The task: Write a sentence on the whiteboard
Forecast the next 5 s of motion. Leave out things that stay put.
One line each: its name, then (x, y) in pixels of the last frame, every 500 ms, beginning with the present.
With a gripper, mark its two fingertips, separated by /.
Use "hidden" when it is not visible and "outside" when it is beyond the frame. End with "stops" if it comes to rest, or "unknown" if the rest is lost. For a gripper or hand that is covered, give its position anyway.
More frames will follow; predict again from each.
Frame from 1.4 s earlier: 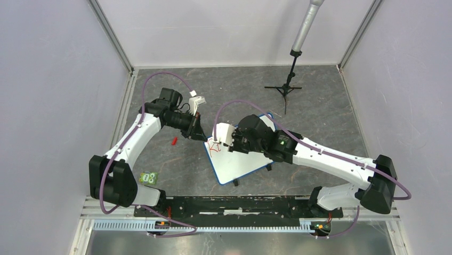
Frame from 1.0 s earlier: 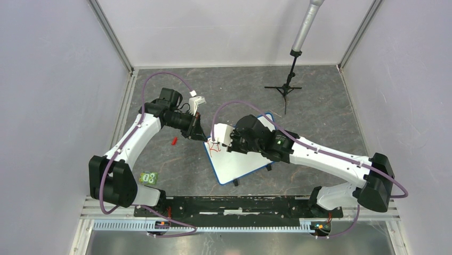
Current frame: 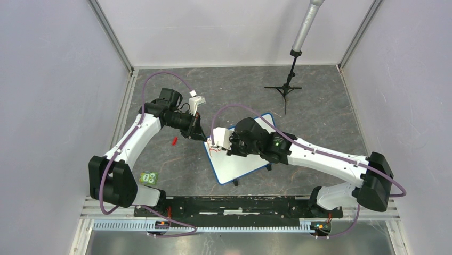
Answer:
red marker: (224, 149) (227, 151) (225, 152) (228, 149) (230, 147) (231, 144) (229, 147) (232, 148) (236, 147) (241, 143) (241, 145)
robot's right gripper: (229, 145)/(230, 144) (232, 147)/(233, 145) (230, 150)/(230, 149) (233, 148)/(233, 146) (234, 145)/(234, 144) (236, 140)/(237, 138) (233, 142)/(234, 140) (237, 149)/(237, 148) (241, 146)/(241, 145) (244, 142)/(245, 140) (245, 144)/(245, 142)

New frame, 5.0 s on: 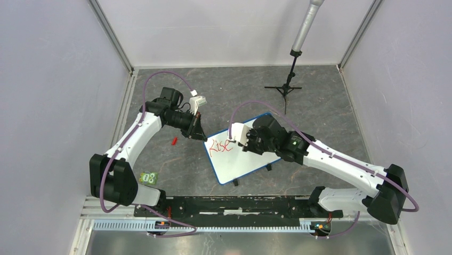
red marker: (241, 145) (243, 142) (246, 139) (245, 137) (245, 137) (249, 133) (249, 128) (250, 131) (250, 135) stops
robot's right gripper: (245, 144)/(245, 142) (244, 148)/(244, 146) (248, 142)/(248, 140) (247, 139)/(248, 138) (248, 138)/(249, 137) (253, 134)/(253, 132) (252, 131)/(252, 130) (249, 130)/(250, 129) (252, 136)/(252, 134) (254, 139)/(255, 138) (256, 134)/(256, 133)

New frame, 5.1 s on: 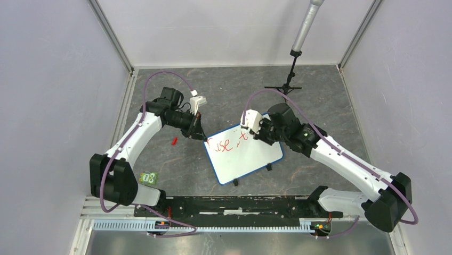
robot's right gripper: (255, 134)/(256, 132) (255, 134)/(256, 133) (258, 138)/(258, 137) (257, 135)/(258, 133) (259, 133)/(259, 132) (259, 132)/(259, 131) (260, 130)/(261, 129) (261, 132)/(262, 131) (263, 127)/(264, 125) (264, 132)/(265, 130) (262, 141)/(262, 139)

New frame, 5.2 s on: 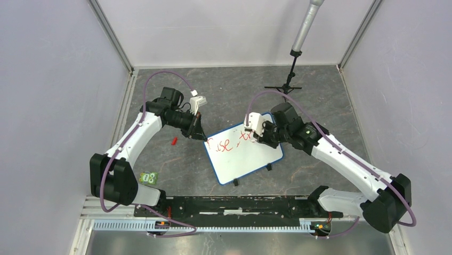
red marker: (255, 135) (253, 150) (251, 164) (245, 169) (238, 173) (235, 173) (233, 174) (234, 175) (236, 174) stops
robot's right gripper: (258, 140)/(259, 139) (253, 150)/(253, 148) (248, 165)/(248, 163) (241, 165)/(241, 164) (238, 166)/(238, 164) (237, 163)/(237, 162) (235, 166)/(235, 165) (237, 168)/(237, 166) (239, 165)/(239, 163) (238, 163)/(238, 161) (240, 168)/(240, 166)

